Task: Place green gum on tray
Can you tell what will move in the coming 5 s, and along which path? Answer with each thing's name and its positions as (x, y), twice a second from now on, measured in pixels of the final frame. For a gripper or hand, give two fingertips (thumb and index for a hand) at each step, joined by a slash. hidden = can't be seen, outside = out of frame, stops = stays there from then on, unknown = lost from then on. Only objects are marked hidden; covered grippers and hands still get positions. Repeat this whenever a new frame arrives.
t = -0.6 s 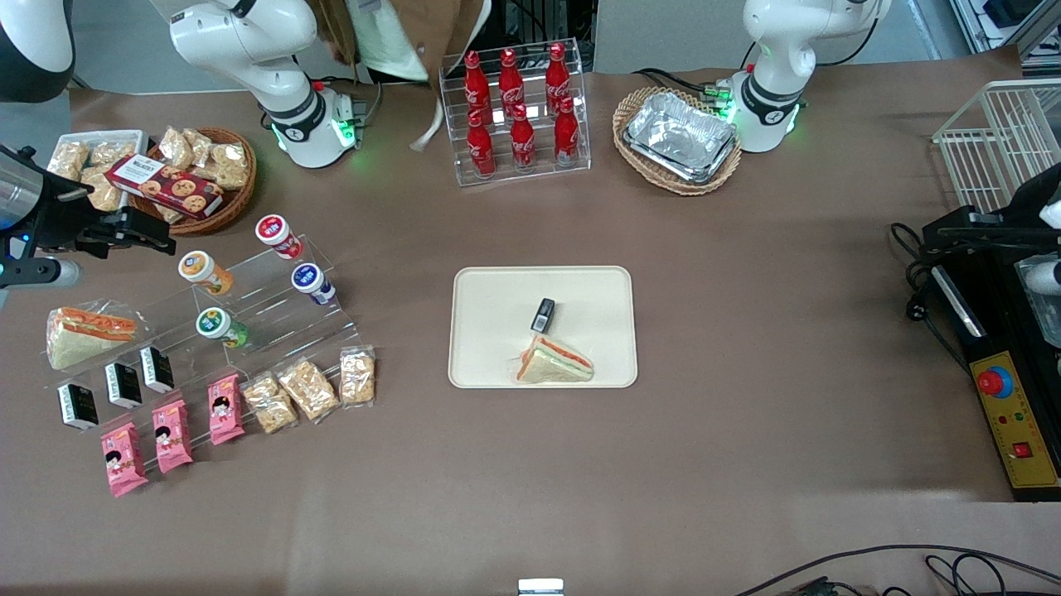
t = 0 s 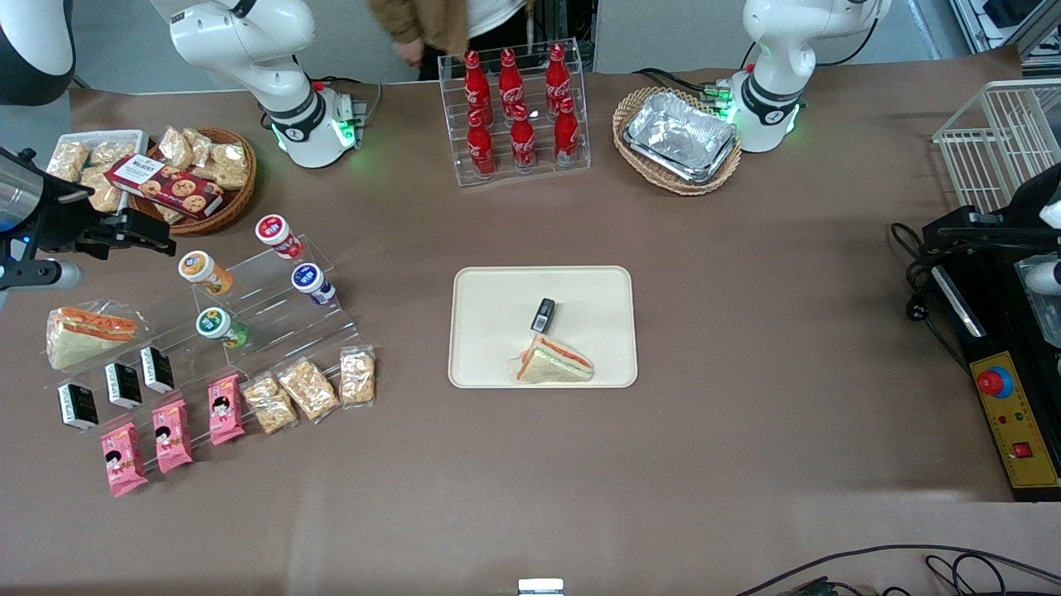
green gum bottle: (220, 326) (220, 326) (220, 326) (220, 326) (220, 326) (220, 326) (217, 325) (210, 322) (204, 319) (242, 290) (293, 254)
hand on the left: (419, 60)/(413, 66) (441, 51)/(435, 59) (462, 43)/(457, 51) (484, 35)/(479, 43) (482, 33)/(477, 41) (480, 31)/(475, 39) (478, 29)/(473, 38) (476, 28)/(471, 37) (475, 27)/(470, 37) (479, 27)/(473, 38) (486, 28)/(479, 40)
gripper: (112, 253)/(172, 249) (80, 255)/(141, 242) (102, 280)/(160, 266) (145, 302)/(198, 288) (175, 317)/(225, 303) (174, 337)/(221, 322) (192, 338)/(237, 323) (206, 331)/(235, 321) (189, 323)/(218, 312) (146, 305)/(179, 292) (199, 253)/(235, 244)

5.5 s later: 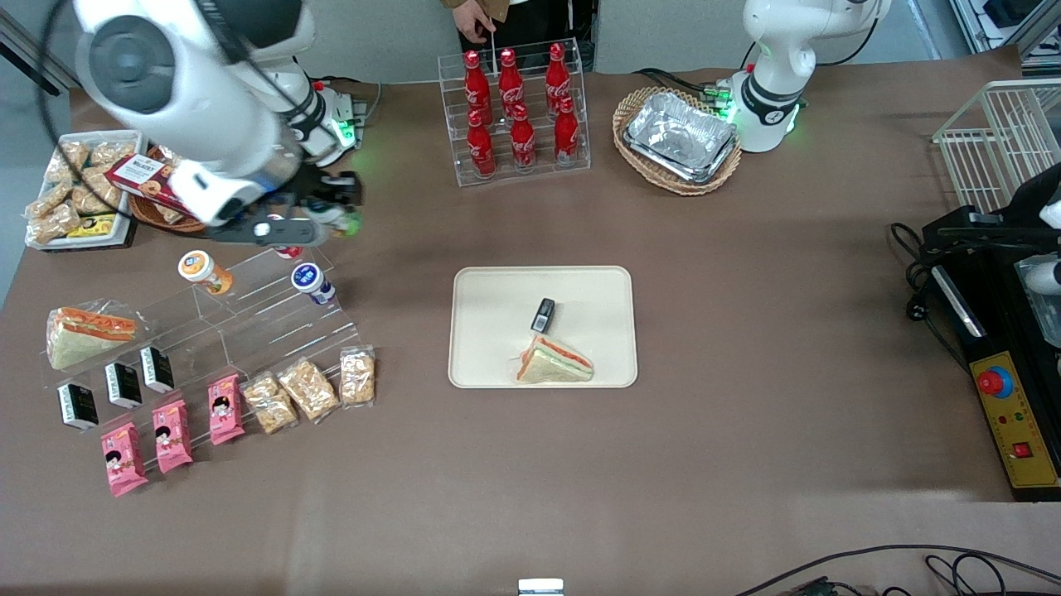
green gum bottle: (342, 220) (426, 241) (462, 267) hidden hidden hidden hidden hidden (484, 293) stops
hand on the left: (492, 28)/(484, 41) (490, 31)/(482, 41) (486, 30)/(479, 41) outside (456, 36)/(450, 44) (415, 25)/(408, 34) outside outside outside outside outside
gripper: (314, 205)/(350, 205) (406, 226)/(439, 228) (450, 255)/(478, 258) (469, 276)/(496, 281) (475, 286)/(501, 290) (477, 288)/(502, 292) (468, 289)/(509, 295) (408, 303)/(456, 307) (303, 262)/(360, 261) (183, 249)/(245, 241) (107, 243)/(170, 233)

